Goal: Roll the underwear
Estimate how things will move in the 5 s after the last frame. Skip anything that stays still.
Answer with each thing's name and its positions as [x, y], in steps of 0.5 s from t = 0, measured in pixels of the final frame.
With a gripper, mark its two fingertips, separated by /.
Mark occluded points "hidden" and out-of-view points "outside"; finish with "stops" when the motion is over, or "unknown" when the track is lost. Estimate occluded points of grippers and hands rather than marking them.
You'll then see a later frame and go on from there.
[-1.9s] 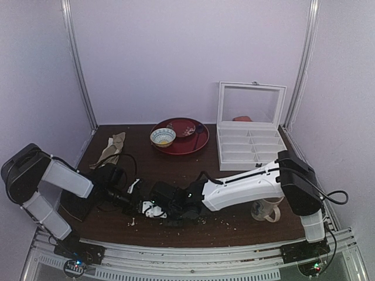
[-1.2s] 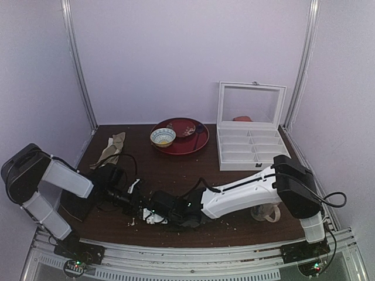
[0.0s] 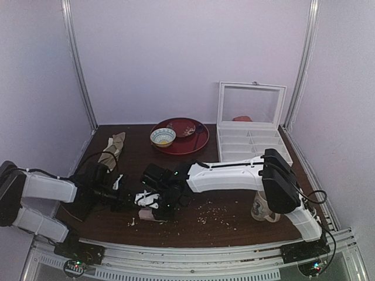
left gripper: [139, 204]/[136, 209] [138, 206]/[135, 211] [139, 205]/[136, 211] [140, 207]/[136, 212] [141, 209]/[138, 214] [142, 212]/[140, 217] [144, 216]/[143, 219] [145, 217]/[145, 220] [147, 216]/[147, 219] stops
right gripper: [155, 219]/[163, 218] [155, 224]/[163, 221] [154, 227]/[161, 223] [154, 224]/[159, 222] [153, 223]/[158, 221] [153, 223]/[157, 222] [153, 223]/[157, 222] [154, 223]/[158, 222] [156, 222]/[160, 221] [160, 219]/[164, 220] [159, 220]/[164, 221]

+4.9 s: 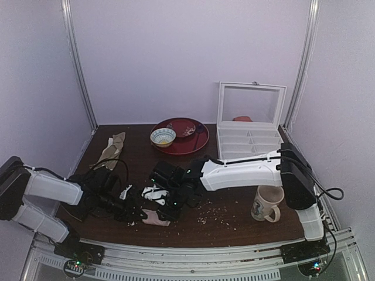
pale pink underwear: [155, 218] [155, 218] [155, 218] [154, 218] [145, 218] [144, 219] [143, 221] hidden [142, 227] stops
left gripper: [148, 215]/[147, 218] [148, 215]/[147, 218] [147, 215]/[147, 218] [146, 214]/[145, 217] [134, 207]/[129, 212] [124, 209]/[120, 215] [125, 217]/[121, 222] [130, 219]/[126, 224] [130, 218]/[127, 223] [130, 216]/[127, 221] [126, 206]/[122, 212]
right gripper: [159, 220]/[164, 220] [157, 220]/[163, 221] [156, 221]/[162, 222] [155, 221]/[161, 222] [151, 221]/[157, 222] [150, 222]/[156, 223] [149, 224]/[155, 225] [147, 226]/[153, 226] [147, 229]/[153, 230] stops

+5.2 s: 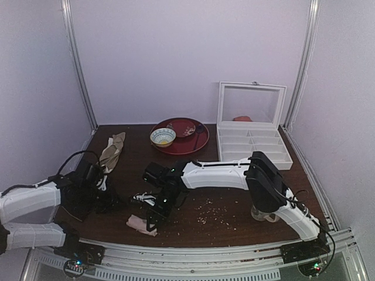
pale pink underwear: [142, 225] [141, 225] [140, 224] [137, 223] [135, 221] stops
left gripper: [124, 203]/[120, 208] [120, 214]/[114, 219] [124, 216]/[117, 223] [128, 218]/[124, 224] [131, 215]/[129, 219] [133, 214]/[130, 218] [135, 212]/[132, 215] [133, 209]/[131, 212] [135, 208]/[133, 212] stops
right gripper: [148, 230]/[152, 230] [146, 229]/[150, 229] [144, 228]/[147, 229] [139, 227]/[142, 229] [136, 226]/[139, 228] stops

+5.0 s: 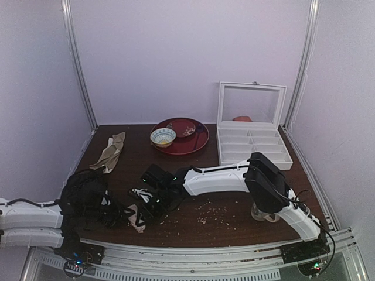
pale pink underwear: [135, 218] [135, 216] [138, 202] [139, 189] [139, 182] [138, 176] [137, 172] [136, 173] [134, 175] [135, 170] [132, 163]
left gripper: [135, 211]/[133, 214] [133, 208]/[132, 211] [138, 193]/[137, 196] [139, 179]/[138, 182] [139, 172]/[138, 175] [138, 167]/[137, 169] [137, 162]/[136, 165] [135, 164]/[135, 166] [134, 165]/[133, 167] [134, 161]/[133, 163] [131, 154]/[130, 156]
right gripper: [136, 224]/[139, 226] [146, 219]/[149, 221] [145, 199]/[148, 202] [142, 182]/[146, 187] [140, 173]/[145, 179] [140, 171]/[146, 178] [140, 169]/[146, 177] [140, 169]/[145, 178] [141, 170]/[144, 178] [139, 167]/[144, 177] [142, 159]/[144, 172]

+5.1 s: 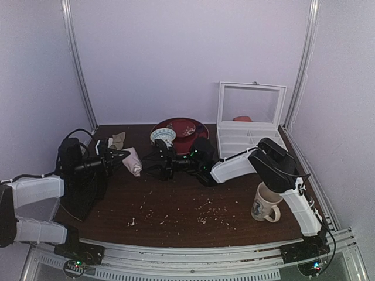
pale pink underwear: [132, 162] [132, 160] [132, 160] [132, 165] [132, 169] [132, 172] [131, 173] [131, 173] [131, 172] [158, 159] [192, 146]
left gripper: [130, 152]/[129, 155] [130, 151]/[129, 153] [130, 151]/[129, 153] [131, 155]/[130, 157] [131, 159]/[131, 161] [132, 162]/[131, 165] [132, 163]/[131, 166] [132, 163]/[131, 166] [132, 161]/[131, 164] [130, 154]/[129, 160] [127, 149]/[128, 156]
right gripper: [142, 157]/[144, 171] [140, 153]/[142, 171] [136, 153]/[141, 171] [135, 158]/[140, 171] [134, 164]/[138, 171] [133, 168]/[136, 172] [131, 171]/[134, 174] [130, 172]/[133, 175] [130, 172]/[133, 174] [157, 160]/[159, 162] [190, 148]/[192, 150]

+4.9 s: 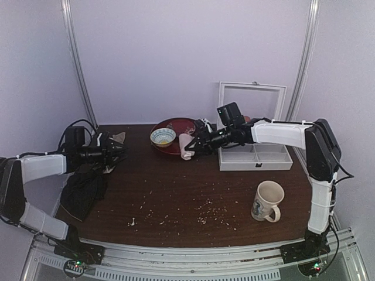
pale pink underwear: [187, 146] [222, 146] [248, 143] [258, 149] [267, 154] [267, 157] [266, 157] [265, 157] [268, 157] stops
left gripper: [127, 149]/[127, 156] [131, 146]/[131, 154] [133, 145]/[133, 153] [134, 143]/[134, 152] stops
right gripper: [185, 148]/[187, 150] [219, 148]/[221, 149] [245, 142]/[249, 145] [256, 147]/[259, 150] [266, 151]/[269, 155] [265, 155]/[268, 159] [263, 155]/[267, 160] [262, 154]/[267, 161] [263, 153]/[269, 161] [267, 150]/[272, 158] [266, 150]/[271, 157]

